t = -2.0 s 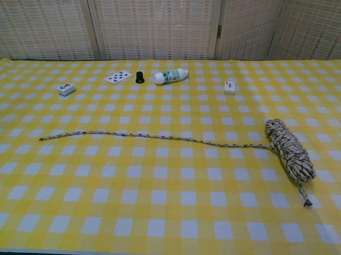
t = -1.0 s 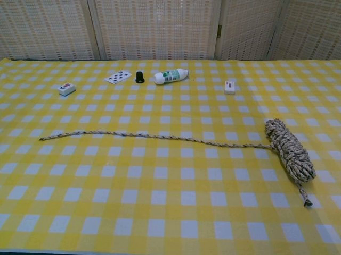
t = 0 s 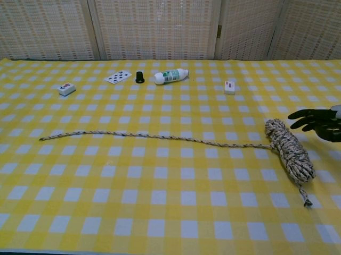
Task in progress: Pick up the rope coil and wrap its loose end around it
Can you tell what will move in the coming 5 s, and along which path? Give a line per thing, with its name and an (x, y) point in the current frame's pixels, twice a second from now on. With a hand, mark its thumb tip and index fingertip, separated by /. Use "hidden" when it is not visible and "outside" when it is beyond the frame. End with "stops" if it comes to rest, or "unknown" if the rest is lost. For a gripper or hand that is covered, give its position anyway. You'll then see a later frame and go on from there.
beige speckled rope coil: (288, 150) (258, 145) (257, 146) (257, 146) (257, 146) (258, 146) (259, 147) (263, 120) (265, 92) (268, 90) (267, 95)
left robot hand: outside outside outside outside outside outside outside outside (25, 104)/(37, 87) (44, 123)/(51, 111) (51, 136)/(55, 127)
right robot hand: (316, 130)/(288, 117) (250, 138)/(225, 127) (272, 136)/(246, 107) (295, 162)/(262, 112) (278, 161)/(252, 122) (272, 158)/(254, 131) (267, 155)/(256, 136) (267, 127)/(260, 111) (269, 99)/(263, 83) (271, 97)/(265, 80) (270, 101)/(265, 85)

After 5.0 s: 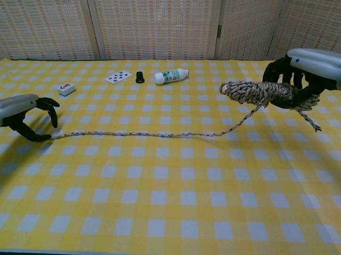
beige speckled rope coil: (267, 95) (267, 97) (268, 99) (269, 100) (265, 96) (218, 106) (175, 116) (172, 81) (207, 36) (222, 23) (216, 33)
left robot hand: (51, 136)/(55, 127) (56, 139)/(60, 132) (57, 139)/(60, 134) (58, 138)/(59, 134) (55, 125)/(56, 122) (80, 66)/(81, 63) (127, 33)/(128, 29) (119, 41)/(121, 37) (60, 63)/(62, 59) (46, 87)/(47, 83) (64, 81)/(66, 78)
right robot hand: (270, 101)/(265, 85) (270, 104)/(265, 88) (271, 106)/(265, 89) (271, 107)/(265, 91) (268, 102)/(263, 86) (223, 116)/(216, 95) (180, 127)/(177, 106) (171, 90)/(176, 73) (202, 45)/(211, 31) (217, 28)/(226, 13) (211, 41)/(216, 19)

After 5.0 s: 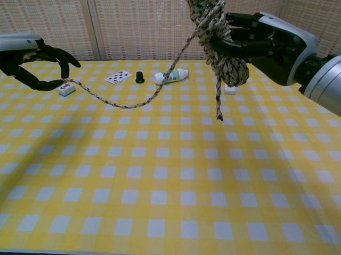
beige speckled rope coil: (216, 33) (175, 83) (151, 112) (149, 100) (186, 47) (203, 29) (210, 27) (204, 38) (164, 77) (142, 113) (136, 121)
left robot hand: (64, 81)/(66, 78) (102, 57)/(104, 54) (144, 48)/(147, 45) (167, 56)/(170, 53) (116, 57)/(119, 54) (75, 63)/(76, 59) (73, 68)/(75, 65) (79, 71)/(81, 68) (96, 72)/(99, 70) (114, 69)/(117, 66) (128, 66)/(131, 64)
right robot hand: (211, 41)/(216, 19) (180, 96)/(177, 69) (154, 124)/(154, 102) (145, 106)/(152, 92) (181, 53)/(190, 47) (195, 30)/(204, 23) (203, 29)/(212, 20) (199, 40)/(207, 26) (165, 90)/(167, 64) (145, 125)/(145, 100) (136, 130)/(140, 109)

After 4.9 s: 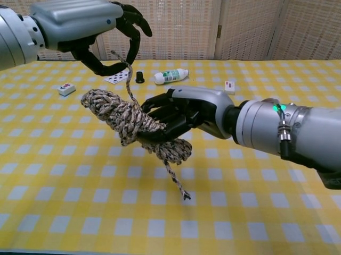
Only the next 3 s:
beige speckled rope coil: (135, 124) (138, 111) (149, 88) (160, 63) (167, 58) (177, 53) (204, 48)
left robot hand: (127, 65)/(129, 63) (133, 69)/(135, 67) (126, 69)/(130, 67) (108, 65)/(111, 62) (103, 78)/(108, 75) (107, 101)/(118, 91) (75, 96)/(87, 82)
right robot hand: (137, 135)/(140, 112) (133, 117)/(140, 102) (143, 92)/(152, 83) (156, 69)/(166, 61) (164, 66)/(173, 52) (175, 62)/(182, 42) (204, 57)/(208, 33)

